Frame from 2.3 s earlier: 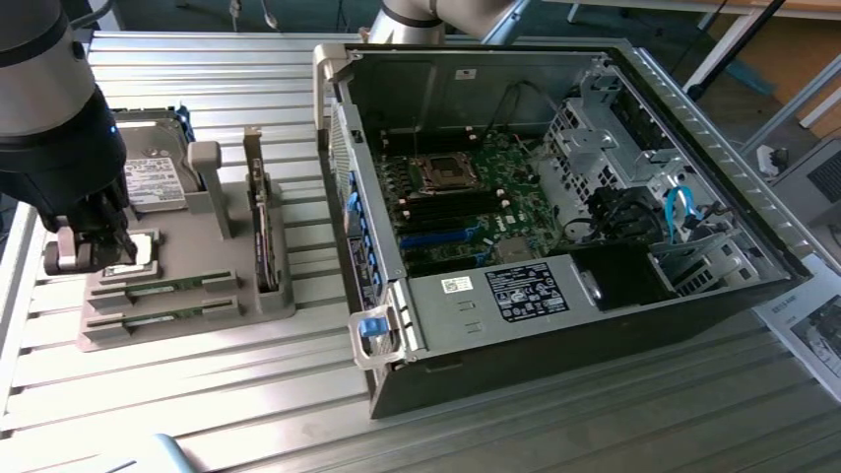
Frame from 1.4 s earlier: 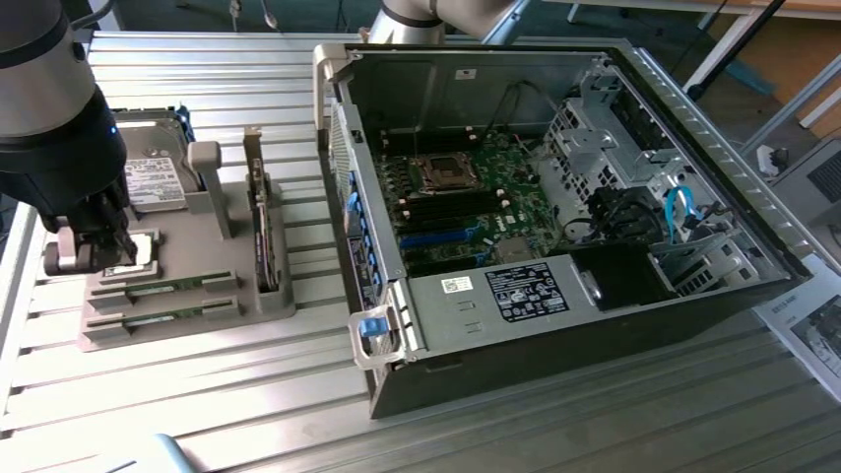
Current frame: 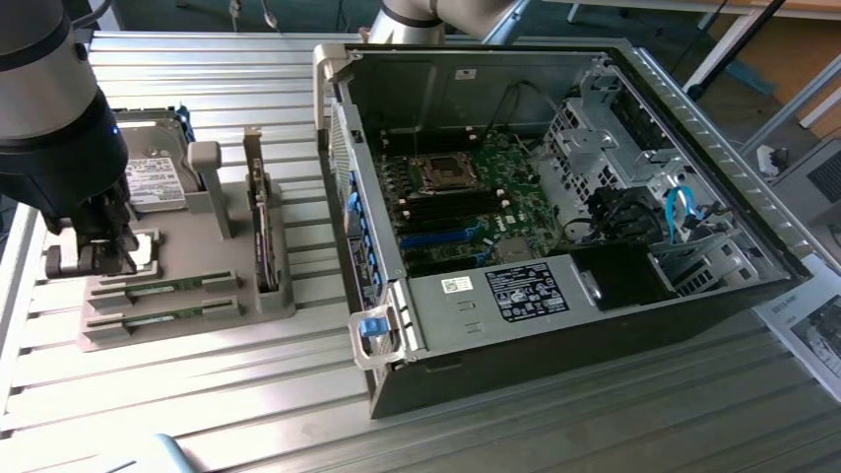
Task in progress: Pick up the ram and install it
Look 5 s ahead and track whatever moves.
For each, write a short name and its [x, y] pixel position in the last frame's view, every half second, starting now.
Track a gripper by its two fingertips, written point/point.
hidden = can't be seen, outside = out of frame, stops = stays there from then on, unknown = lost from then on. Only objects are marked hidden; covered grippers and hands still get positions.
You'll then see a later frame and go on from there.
gripper: [111, 262]/[101, 278] [111, 262]/[101, 279] [107, 269]/[97, 286] [105, 280]/[95, 297] [107, 280]/[97, 298] [107, 280]/[97, 298] [109, 283]/[99, 300] [113, 289]/[103, 306] [117, 294]/[107, 311] [121, 300]/[112, 318] [123, 302]/[113, 319]

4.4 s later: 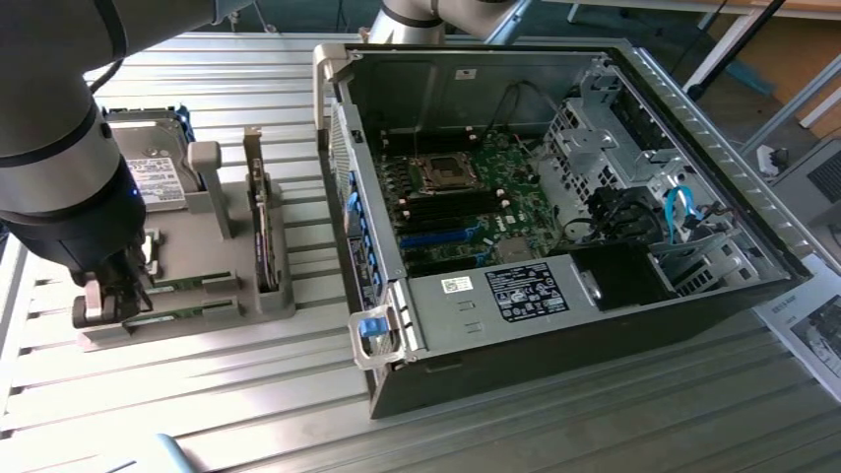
gripper: [120, 299]/[111, 317] [123, 302]/[113, 319] [124, 302]/[115, 319] [124, 302]/[115, 320] [125, 303]/[116, 320] [129, 305]/[121, 323] [136, 307]/[128, 325] [141, 309]/[132, 326] stops

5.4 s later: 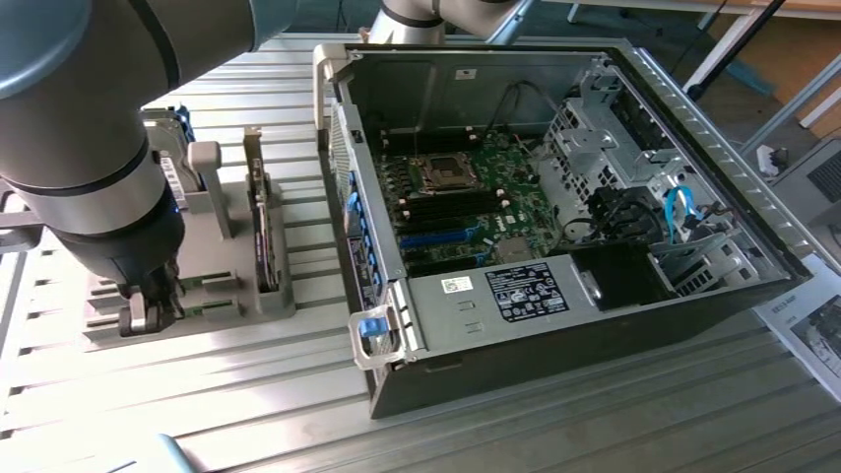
gripper: [149, 312]/[141, 329] [150, 315]/[142, 332] [157, 315]/[149, 332] [158, 317]/[151, 334] stops

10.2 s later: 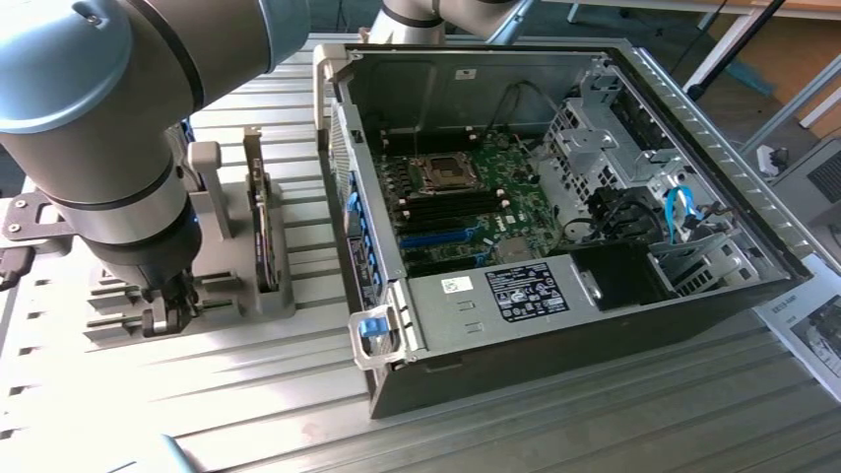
gripper: [165, 324]/[161, 333] [164, 324]/[161, 333] [163, 328]/[162, 329] [163, 328]/[162, 329] [163, 328]/[162, 330] [162, 329]/[162, 331] [162, 330]/[161, 332] [161, 329]/[160, 330] [159, 326]/[158, 327] [156, 321]/[155, 322] [153, 317]/[152, 318]

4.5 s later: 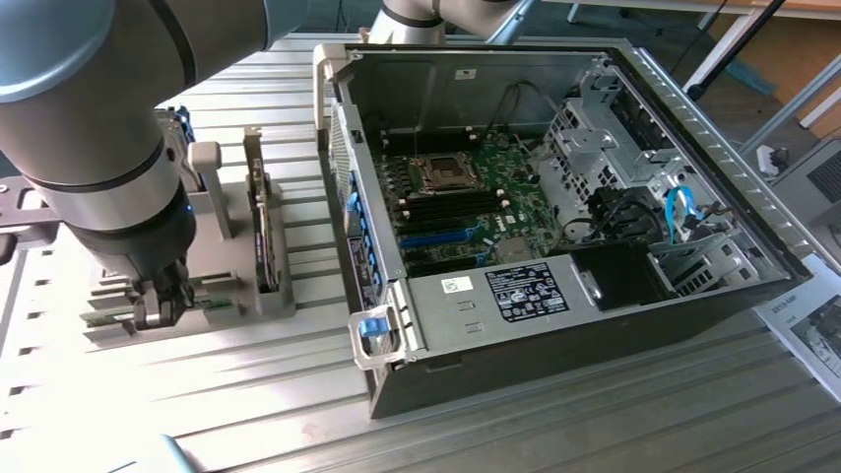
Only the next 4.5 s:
green RAM stick: [156, 310] [153, 305] [148, 298] [142, 291] [135, 284] [125, 274] [120, 265] [107, 251] [87, 232] [68, 216]
gripper: [156, 321]/[155, 322] [153, 317]/[152, 318] [148, 309]/[147, 311] [142, 300]/[141, 302] [134, 289]/[134, 291] [128, 280]/[127, 281] [120, 268]/[120, 270] [111, 255]/[110, 256] [97, 234]/[96, 235] [84, 214]/[83, 216]

